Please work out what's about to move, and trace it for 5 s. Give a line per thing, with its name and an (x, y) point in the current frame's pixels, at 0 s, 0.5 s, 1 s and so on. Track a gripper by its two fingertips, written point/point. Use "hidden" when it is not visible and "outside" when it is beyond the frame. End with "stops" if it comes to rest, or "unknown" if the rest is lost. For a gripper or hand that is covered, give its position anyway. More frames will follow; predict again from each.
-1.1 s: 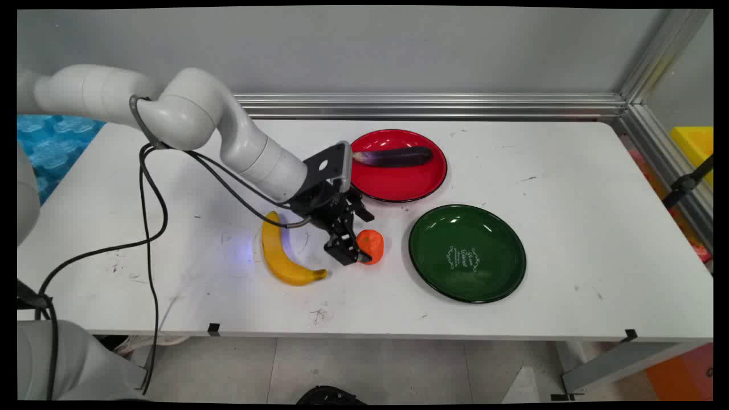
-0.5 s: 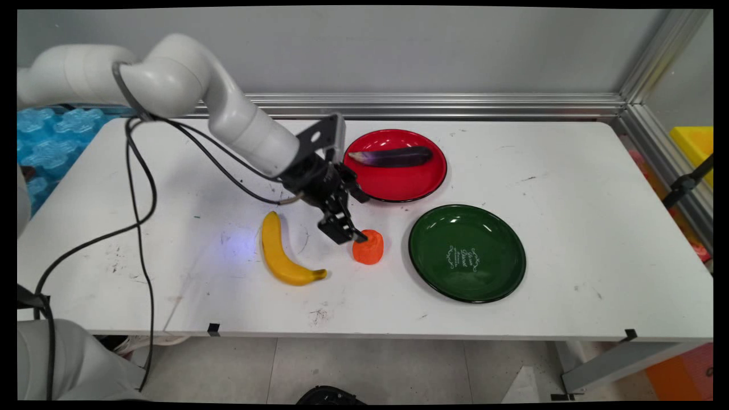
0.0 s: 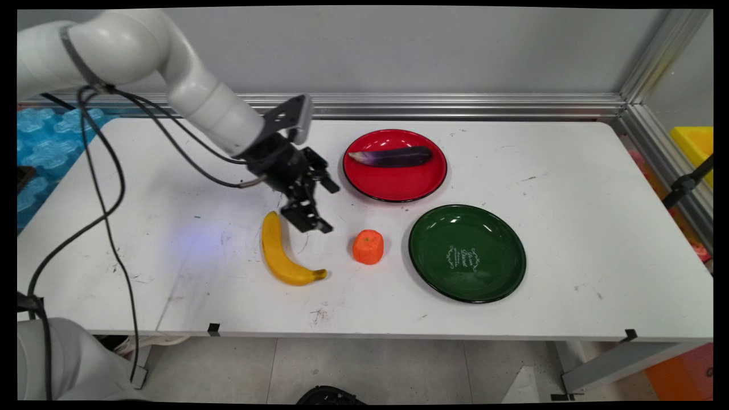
black robot gripper: (329, 230)/(336, 190) (282, 232)/(293, 192) (256, 229)/(269, 190) (256, 220)/(267, 182) (287, 194)/(294, 157) (339, 160)/(340, 126) (374, 150)/(371, 119) (389, 154)/(387, 124) (394, 159)/(393, 131) (396, 163)/(396, 136) (399, 163)/(399, 143)

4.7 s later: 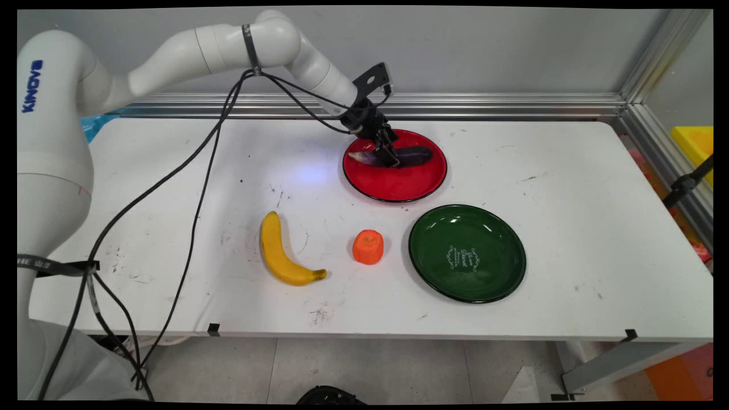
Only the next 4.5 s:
purple eggplant: (394, 157) (394, 156) (394, 149) (393, 142) (369, 160) (351, 181) (344, 198) (342, 207) (340, 214) (338, 216)
black robot gripper: (398, 164)/(398, 138) (400, 162)/(400, 146) (398, 155)/(399, 141) (396, 147)/(398, 134) (371, 165)/(373, 150) (352, 186)/(356, 170) (344, 205)/(348, 188) (342, 215)/(346, 197) (341, 222)/(346, 203) (342, 227)/(349, 205)

